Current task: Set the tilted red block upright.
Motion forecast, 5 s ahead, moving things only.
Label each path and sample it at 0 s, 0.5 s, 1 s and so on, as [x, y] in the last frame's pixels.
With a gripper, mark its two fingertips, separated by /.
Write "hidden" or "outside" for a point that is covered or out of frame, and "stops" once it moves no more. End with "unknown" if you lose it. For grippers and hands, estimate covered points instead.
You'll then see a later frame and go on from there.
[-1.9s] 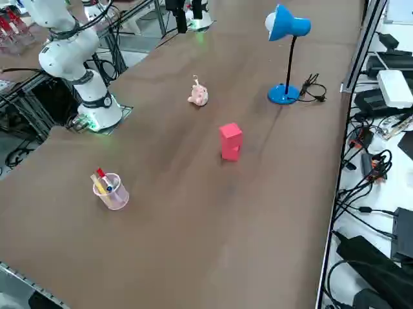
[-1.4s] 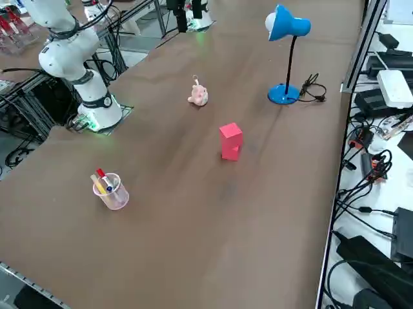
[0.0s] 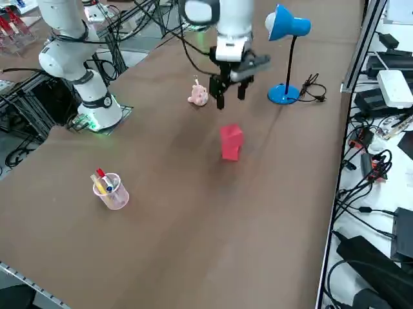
gripper: [220, 108]/[241, 100] [216, 121]/[238, 115] [213, 128]/[236, 121] [216, 129]/[239, 122] [218, 129]/[241, 123] [218, 130]/[241, 124] [219, 132]/[242, 126] [219, 133]/[241, 127] [219, 133]/[242, 127] [219, 136]/[242, 130] [220, 138]/[241, 133]

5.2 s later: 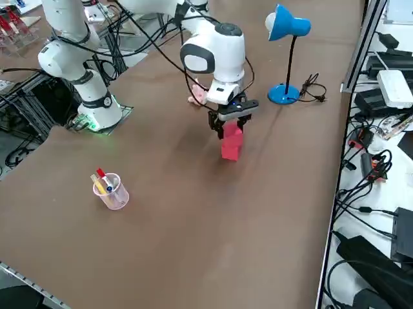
red cube block: [232, 135] [231, 131] [231, 127] [230, 125] [230, 129] [230, 129] [231, 131] [231, 133] [231, 135] stops
gripper: [221, 138]/[240, 133] [221, 132]/[237, 126] [223, 124]/[235, 115] [224, 132]/[232, 121] [225, 135]/[232, 124] [226, 136]/[231, 124] [226, 138]/[231, 126] [226, 139]/[232, 128] [226, 143]/[231, 131] stops

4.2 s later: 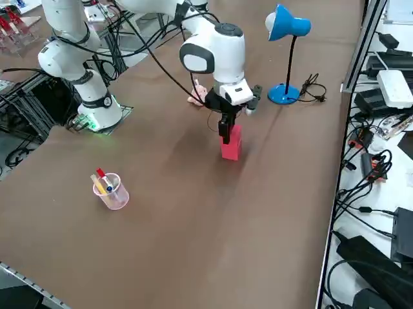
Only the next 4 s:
gripper: [226, 143]/[232, 131] [227, 143]/[232, 131] [226, 143]/[232, 130] [226, 142]/[235, 126] [228, 141]/[237, 126] [227, 138]/[236, 123] [228, 126]/[237, 110] [228, 102]/[238, 86] [210, 62]/[223, 48]

